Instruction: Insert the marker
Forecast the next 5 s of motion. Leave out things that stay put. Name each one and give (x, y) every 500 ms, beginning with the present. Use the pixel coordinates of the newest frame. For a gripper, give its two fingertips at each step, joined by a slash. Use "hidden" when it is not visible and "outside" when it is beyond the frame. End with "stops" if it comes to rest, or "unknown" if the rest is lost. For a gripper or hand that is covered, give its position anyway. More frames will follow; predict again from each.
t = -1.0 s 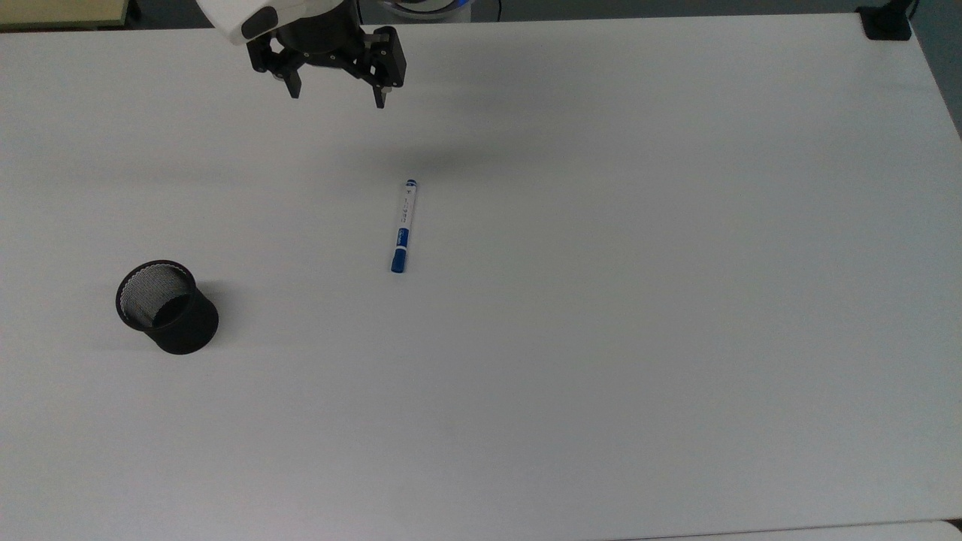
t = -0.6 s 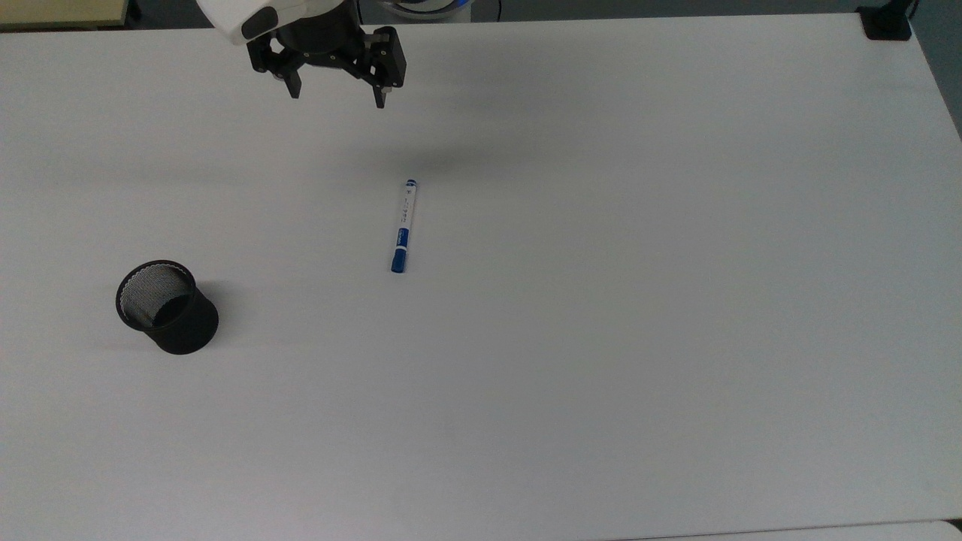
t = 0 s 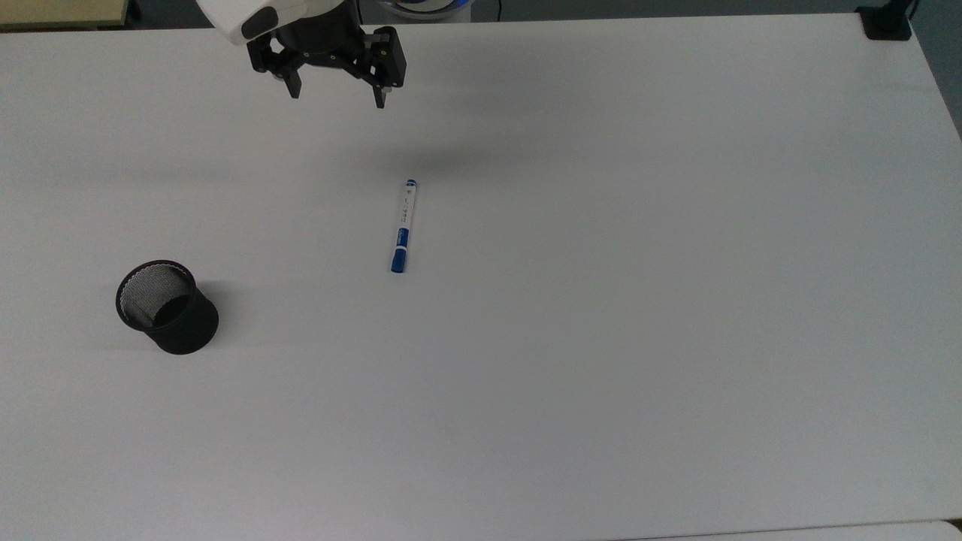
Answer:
gripper: (300, 94)/(377, 101) (300, 94)/(377, 101) (300, 94)/(377, 101) (301, 93)/(378, 101) (316, 92)/(389, 105) (330, 125)/(397, 139) (335, 161)/(396, 173) (348, 225)/(405, 236) (370, 253)/(422, 264) (379, 261)/(415, 270) (386, 264)/(416, 271)

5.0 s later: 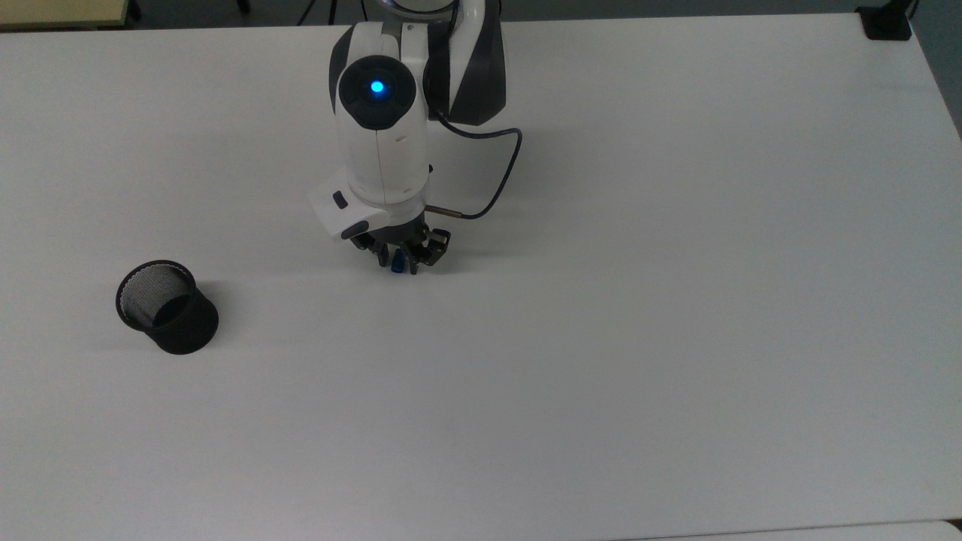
blue and white marker: (404, 227) (404, 227) (402, 228) (383, 215) (333, 196) (202, 223) (72, 241) (104, 273) (147, 305) (174, 301) (172, 302)
gripper: (386, 264)/(416, 271) (395, 267)/(407, 270) (393, 269)/(406, 272) (371, 252)/(384, 256) (306, 236)/(320, 241) (155, 249)/(169, 255) (6, 248)/(20, 255) (54, 291)/(67, 297) (94, 310)/(110, 318) (102, 297)/(166, 326) (216, 203)/(284, 231)

